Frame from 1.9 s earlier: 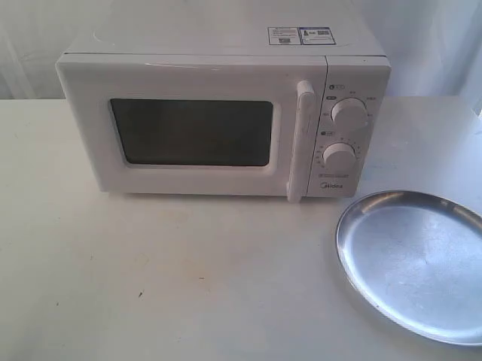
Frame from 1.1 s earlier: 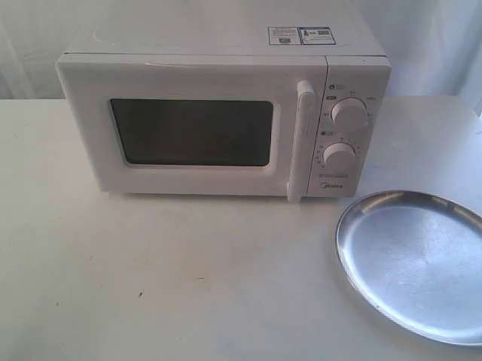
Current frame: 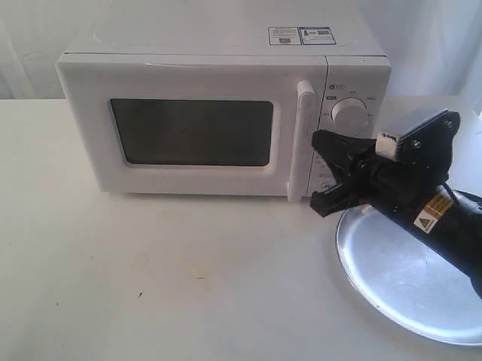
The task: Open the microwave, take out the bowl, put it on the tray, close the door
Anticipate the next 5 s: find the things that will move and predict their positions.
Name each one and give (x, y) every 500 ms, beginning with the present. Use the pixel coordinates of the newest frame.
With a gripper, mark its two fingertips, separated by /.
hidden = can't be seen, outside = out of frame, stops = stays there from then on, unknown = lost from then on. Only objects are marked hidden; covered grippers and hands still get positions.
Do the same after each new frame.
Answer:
white microwave door: (194, 125) (194, 125) (194, 125) (194, 125) (194, 125) (192, 138) (192, 144) (193, 140) (168, 155) (103, 198) (61, 223)
robot's right gripper: (319, 133)/(319, 133) (295, 168)/(337, 137) (288, 170)/(320, 147) (286, 149)/(299, 140) (285, 152)/(298, 143) (270, 178)/(280, 167) (261, 200)/(280, 171) (329, 171)/(339, 157) (342, 103)/(342, 103) (298, 169)/(298, 169) (245, 126)/(245, 126)

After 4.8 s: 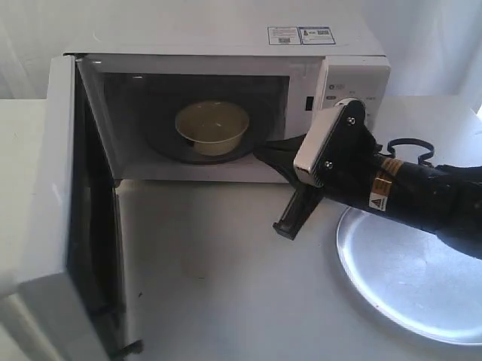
white microwave door: (64, 224) (57, 222) (50, 221) stops
cream bowl: (212, 128) (212, 126) (212, 125) (212, 124) hidden hidden hidden hidden (412, 214) (412, 214) hidden
robot's right gripper: (260, 141)/(260, 141) (192, 126)/(193, 124) (185, 149)/(202, 109) (209, 145)/(211, 141) (217, 173)/(219, 170) (378, 233)/(380, 230) (381, 226)/(390, 215) (354, 230)/(374, 204) (86, 161)/(121, 129) outside outside

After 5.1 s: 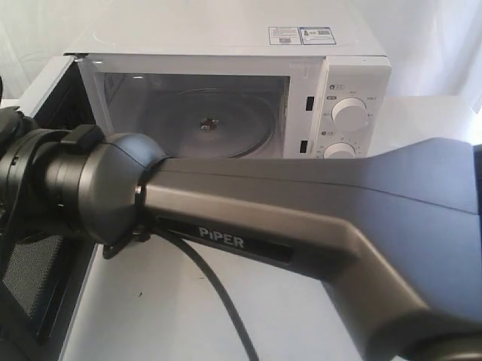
white microwave door: (48, 221) (153, 152) (194, 125) stops
robot's right gripper: outside (155, 31)/(155, 31) (235, 102)/(235, 102) (320, 91)/(320, 91) (441, 179)/(442, 179) (388, 189)/(388, 189) outside outside outside outside outside

